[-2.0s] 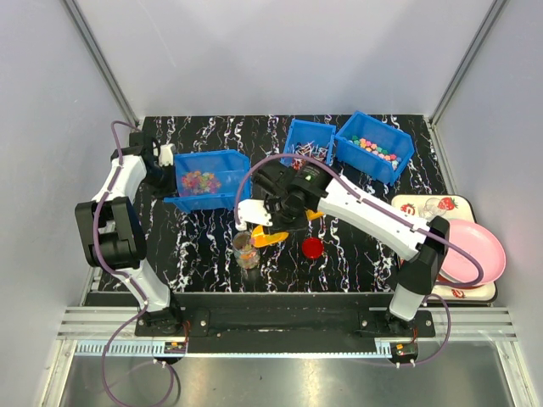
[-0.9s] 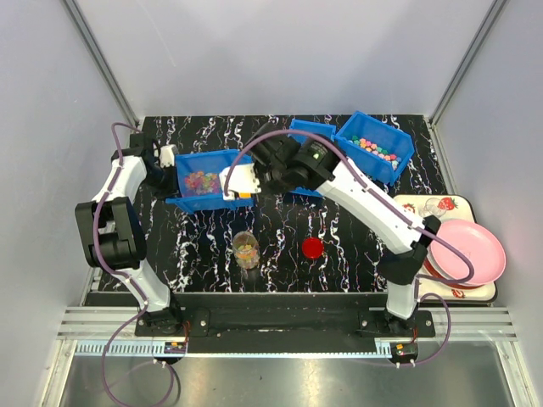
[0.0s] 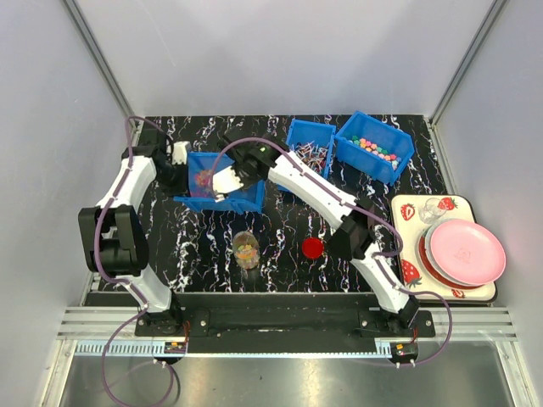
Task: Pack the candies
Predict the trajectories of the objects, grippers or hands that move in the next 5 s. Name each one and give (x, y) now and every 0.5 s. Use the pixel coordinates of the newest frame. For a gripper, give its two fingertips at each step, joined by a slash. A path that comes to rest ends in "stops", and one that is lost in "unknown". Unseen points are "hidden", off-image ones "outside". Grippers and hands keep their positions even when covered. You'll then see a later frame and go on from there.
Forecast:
yellow scoop: (241, 176) (239, 178) (238, 180) (234, 184) (229, 189) (222, 190) (221, 188) (223, 174) (230, 162) (248, 152) (266, 161)
robot's right gripper: (263, 169)/(259, 162) (257, 172)/(253, 166) (254, 176)/(250, 169) (246, 190)/(243, 184) (233, 191)/(230, 185) (227, 196)/(226, 190) (228, 193)/(228, 186) (229, 178)/(230, 171) (238, 168)/(238, 161) (255, 160)/(255, 153) (269, 158)/(270, 151)

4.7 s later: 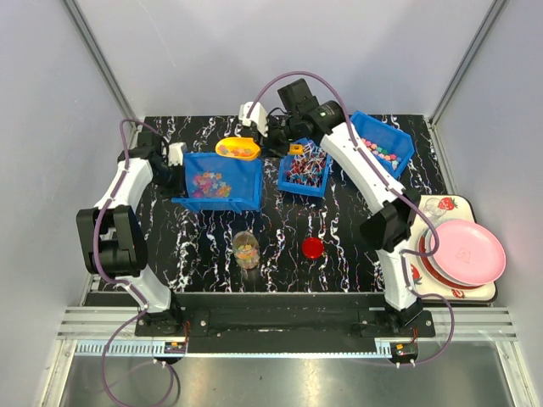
yellow scoop: (254, 149) (271, 166) (282, 187) (276, 213) (277, 227) (277, 229) (277, 229) hidden hidden (252, 142) (250, 148)
blue bin for star candies: (220, 181) (216, 183) (213, 184) (212, 185) (211, 185) (211, 185) (211, 185) (210, 184) (209, 179) (210, 173) (214, 170)
robot's left gripper: (187, 201)/(188, 201) (183, 203)/(184, 203) (181, 205)/(182, 205) (179, 206)/(180, 206) (179, 206)/(180, 206) (179, 206)/(180, 206) (179, 206)/(180, 206) (179, 206)/(180, 206) (178, 195)/(179, 195) (180, 192)/(181, 192) (196, 193)/(197, 193)
robot's right gripper: (261, 156)/(262, 148) (276, 166)/(277, 158) (292, 197)/(293, 189) (287, 220)/(287, 212) (291, 228)/(290, 219) (290, 228)/(288, 220) (288, 227)/(285, 219) (286, 217)/(283, 209) (274, 157)/(273, 149) (266, 143)/(265, 134) (265, 149)/(264, 140)

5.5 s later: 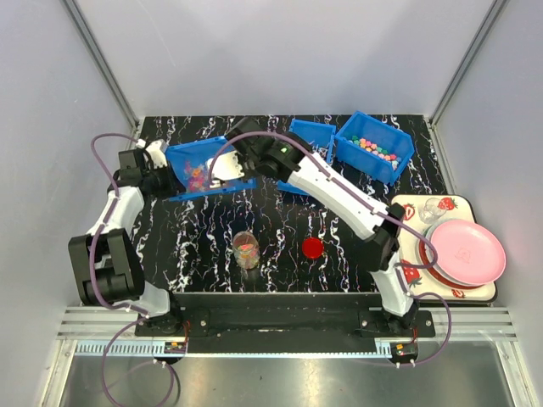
yellow scoop: (244, 163) hidden (235, 175) (225, 185) (218, 191) (217, 190) (227, 180) (237, 170) (235, 176) (232, 182) (227, 187)
blue bin for star candies: (209, 169) (205, 172) (208, 179) (210, 185) (211, 190) (214, 188) (212, 184) (210, 180) (207, 182) (204, 185) (201, 187)
robot's left gripper: (184, 190)/(185, 190) (175, 192)/(176, 192) (175, 198)/(176, 198) (178, 201)/(179, 201) (178, 206)/(180, 206) (180, 205)/(181, 205) (176, 198)/(177, 198) (173, 195)/(174, 195) (171, 197)/(172, 197) (169, 197)/(170, 197) (162, 204)/(164, 204)
robot's right gripper: (266, 157)/(263, 149) (251, 164)/(248, 157) (244, 172)/(240, 166) (228, 181)/(225, 174) (222, 191)/(220, 184) (224, 195)/(224, 188) (242, 181)/(242, 174) (254, 171)/(252, 163) (252, 182)/(248, 175) (249, 180)/(245, 173) (237, 187)/(233, 181)

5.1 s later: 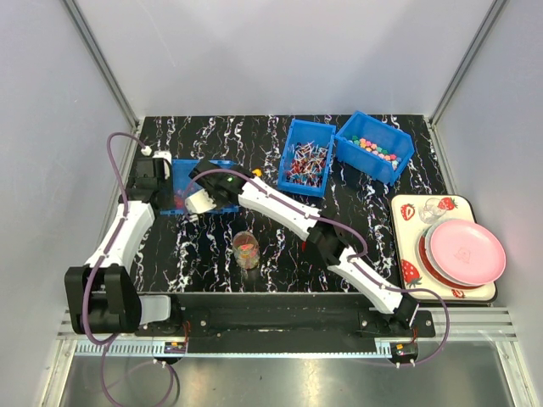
yellow scoop: (226, 187) (234, 176) (244, 163) (265, 178) (271, 211) (278, 222) (281, 226) (280, 230) (274, 220) (269, 213) hidden
blue bin for star candies: (201, 187) (213, 181) (223, 181) (221, 176) (219, 173) (220, 177) stops
robot's left gripper: (163, 204)/(165, 204) (178, 199)/(179, 199) (191, 201)/(192, 201) (190, 198)/(191, 198) (189, 194)/(190, 194) (187, 194)/(194, 193) (180, 192)/(194, 190) (174, 180)/(191, 178) (173, 181)/(191, 179) (177, 183)/(194, 181) (204, 165)/(218, 170)
robot's right gripper: (237, 187)/(233, 181) (256, 171)/(253, 164) (261, 164)/(261, 156) (281, 178)/(281, 170) (286, 213)/(284, 204) (295, 220)/(293, 212) (293, 222)/(289, 214) (290, 222)/(285, 215) (289, 217)/(283, 210) (278, 206)/(272, 199) (292, 189)/(292, 180)

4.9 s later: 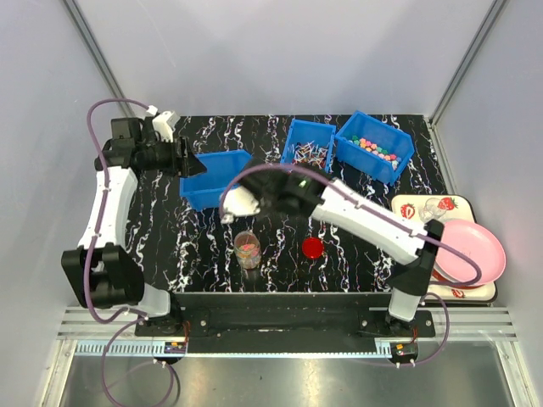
yellow scoop: hidden (272, 200) (272, 193) (272, 187) (272, 181) (273, 181) (284, 174) (297, 166) (310, 159) (313, 159) (316, 157)
blue bin for star candies: (221, 180) (221, 180) (221, 180) (221, 180) (221, 180) (221, 180) (221, 180) (221, 180) (221, 180) (239, 166) (249, 148)
robot's left gripper: (191, 167)/(207, 169) (225, 164)/(232, 169) (243, 171)/(245, 176) (247, 174)/(247, 174) (249, 174)/(249, 174) (250, 176)/(250, 176) (249, 174)/(249, 176) (208, 170)/(221, 170) (201, 211)/(216, 210) (210, 192)/(228, 195) (213, 154)/(232, 155)
robot's right gripper: (284, 195)/(282, 186) (289, 206)/(290, 197) (283, 197)/(285, 189) (280, 186)/(282, 178) (280, 186)/(282, 176) (279, 187)/(281, 178) (280, 182)/(283, 173) (312, 166)/(317, 157) (321, 167)/(326, 159) (323, 167)/(328, 159) (327, 163)/(333, 155)

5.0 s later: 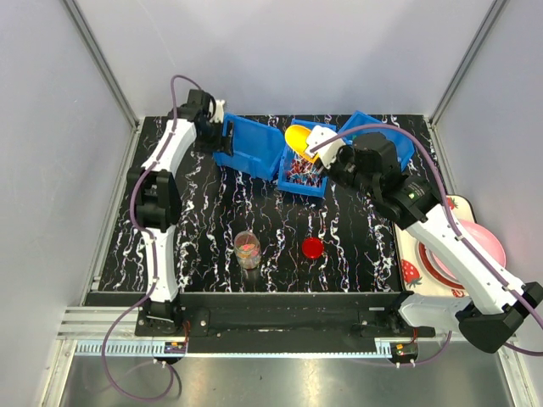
yellow scoop: (316, 157) (356, 136) (371, 133) (370, 135) (371, 134) (371, 135) (372, 135) (372, 135) (372, 135) (370, 137) (369, 139)
blue bin of lollipops: (306, 159) (306, 159) (306, 159) (307, 159) (309, 163) (314, 165) (314, 165) (311, 150) (281, 128) (207, 114) (168, 161)
robot's left gripper: (213, 154)/(232, 155) (251, 138)/(271, 146) (275, 144)/(296, 155) (277, 150)/(291, 157) (287, 160)/(290, 161) (287, 173)/(292, 175) (287, 171)/(291, 172) (282, 153)/(286, 155) (257, 136)/(261, 137) (179, 125)/(183, 125) (139, 182)/(143, 180)
robot's right gripper: (327, 163)/(333, 155) (362, 150)/(369, 145) (376, 148)/(386, 143) (375, 150)/(384, 145) (374, 150)/(383, 145) (375, 151)/(384, 146) (375, 152)/(384, 147) stops

